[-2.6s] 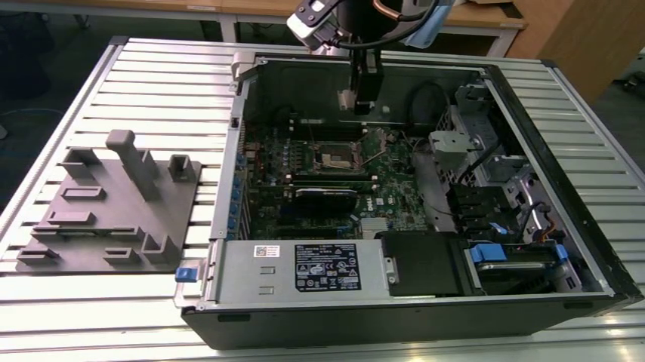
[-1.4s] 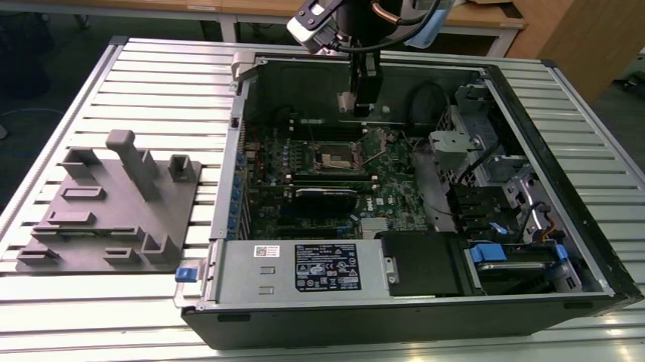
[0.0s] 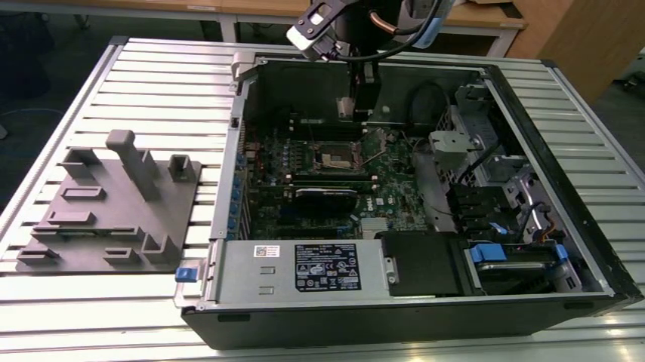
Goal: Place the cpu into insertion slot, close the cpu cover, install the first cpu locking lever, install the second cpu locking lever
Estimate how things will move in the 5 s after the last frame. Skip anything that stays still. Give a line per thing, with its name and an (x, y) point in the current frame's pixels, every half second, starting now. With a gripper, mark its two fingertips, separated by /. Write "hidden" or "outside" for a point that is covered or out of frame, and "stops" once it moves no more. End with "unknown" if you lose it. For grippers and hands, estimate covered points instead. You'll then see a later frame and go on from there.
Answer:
silver CPU chip: (352, 108) (351, 109) (350, 112) (345, 116) (343, 120) (342, 124) (341, 127) (340, 131) (340, 134) (339, 138) (339, 142)
gripper: (357, 130)/(354, 110) (356, 130)/(353, 111) (355, 134)/(352, 115) (349, 138)/(346, 118) (347, 142)/(344, 122) (346, 145)/(343, 126) (345, 148)/(343, 129) (344, 151)/(342, 132) (344, 154)/(342, 135) (343, 157)/(341, 138) (342, 160)/(340, 141)

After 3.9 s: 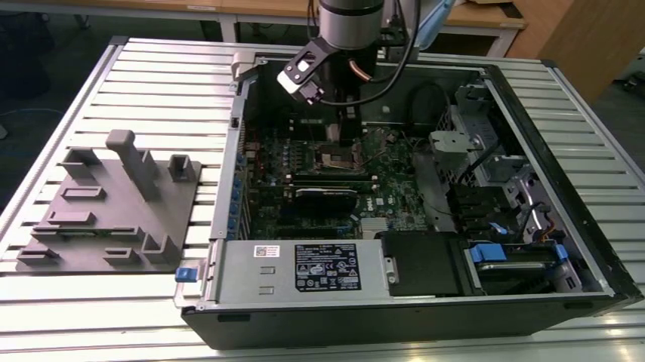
silver CPU chip: (340, 134) (339, 137) (339, 141) (339, 145) (339, 146) (338, 147) stops
gripper: (344, 154)/(342, 135) (343, 157)/(341, 138) (342, 160)/(340, 141) (342, 163)/(340, 144) (341, 164)/(339, 146) stops

